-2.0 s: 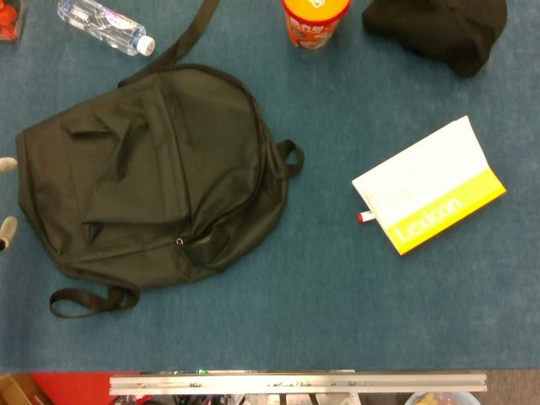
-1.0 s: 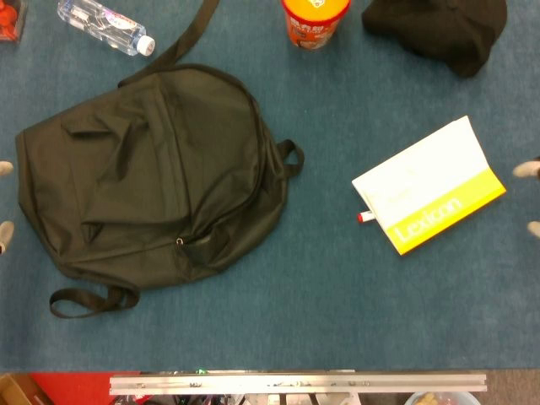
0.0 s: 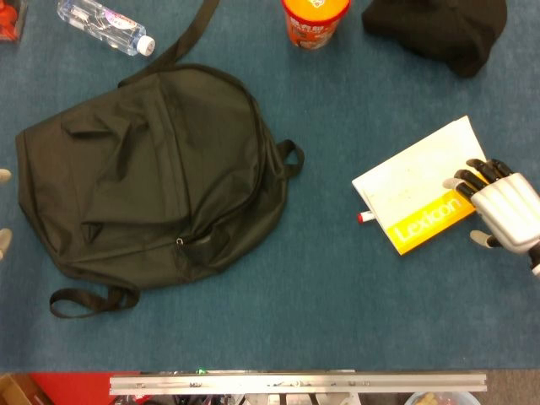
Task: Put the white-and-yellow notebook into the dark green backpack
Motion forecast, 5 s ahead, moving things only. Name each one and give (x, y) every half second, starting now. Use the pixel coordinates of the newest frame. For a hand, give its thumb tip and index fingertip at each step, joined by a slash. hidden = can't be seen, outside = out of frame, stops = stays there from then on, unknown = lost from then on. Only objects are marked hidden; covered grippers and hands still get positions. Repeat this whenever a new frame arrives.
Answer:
white-and-yellow notebook: (430, 185) (428, 185) (424, 181) (417, 164) (412, 154) (422, 143) (430, 120) (451, 102) (489, 94) (505, 103) (508, 104)
left robot hand: (7, 230)/(8, 175) (5, 229)/(5, 173) (3, 228)/(3, 173) (3, 226)/(3, 170) (3, 226)/(3, 170) (13, 218)/(17, 162) (27, 202)/(35, 147) (74, 195)/(93, 143) (154, 224)/(186, 181) (199, 225)/(236, 179) (223, 230)/(263, 173)
right robot hand: (472, 234)/(445, 184) (460, 223)/(433, 179) (451, 213)/(430, 179) (445, 192)/(427, 168) (442, 173)/(435, 162) (454, 165)/(452, 155) (459, 147)/(460, 137) (483, 133)/(487, 120) (526, 129)/(532, 116) outside outside

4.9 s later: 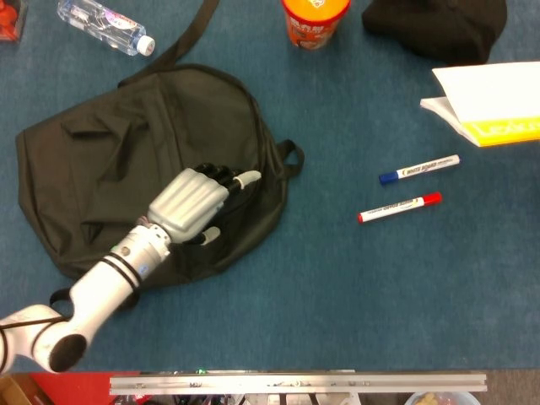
white-and-yellow notebook: (507, 104) (510, 105) (510, 105) (512, 105) (514, 104) (513, 103) (513, 100) (491, 101) (440, 114) (389, 133) (327, 149)
dark green backpack: (154, 177) (154, 177) (154, 178) (154, 178) (154, 178) (153, 178) (153, 178) (154, 175) (182, 174) (214, 175) (214, 175)
left robot hand: (219, 230)/(259, 175) (235, 227)/(274, 167) (231, 225)/(266, 161) (232, 222)/(265, 158) (232, 208)/(259, 141) (223, 180)/(239, 138) (211, 162)/(217, 148) (195, 144)/(197, 139) (211, 144)/(211, 139) (242, 154)/(241, 149) (242, 148)/(241, 143)
right robot hand: outside outside outside outside outside outside outside (510, 141)/(516, 127) (478, 149)/(481, 135) (427, 163)/(426, 150) (361, 173)/(355, 162)

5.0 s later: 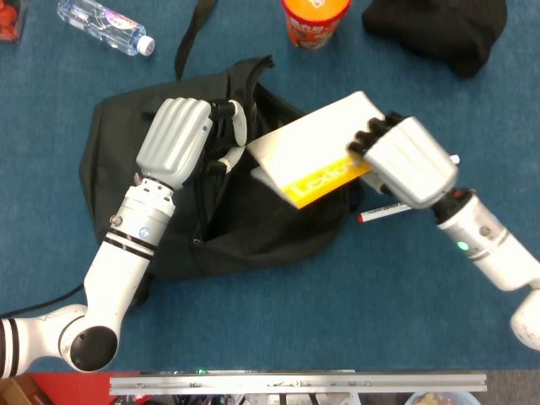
white-and-yellow notebook: (327, 149) (292, 158) (269, 158) (254, 162) (250, 158) (240, 156) (236, 161) (237, 167) (243, 177) (245, 183) hidden
dark green backpack: (214, 175) (214, 175) (214, 174) (213, 173) (212, 172) (211, 170) (210, 170) (210, 170) (212, 174) (213, 184) (214, 186)
left robot hand: (242, 148)/(241, 143) (241, 147)/(241, 142) (235, 143)/(236, 137) (227, 135)/(228, 129) (221, 129)/(223, 119) (212, 123)/(217, 104) (203, 121)/(210, 95) (193, 121)/(201, 94) (193, 138)/(203, 109) (216, 181)/(234, 141) (224, 202)/(245, 128)
right robot hand: (361, 173)/(355, 162) (326, 177)/(316, 167) (302, 178)/(291, 166) (288, 179)/(276, 167) (284, 174)/(271, 162) (272, 172)/(258, 160) (266, 171)/(250, 152) (275, 174)/(237, 142) (320, 164)/(275, 126) (418, 128)/(380, 79) (489, 111)/(461, 51)

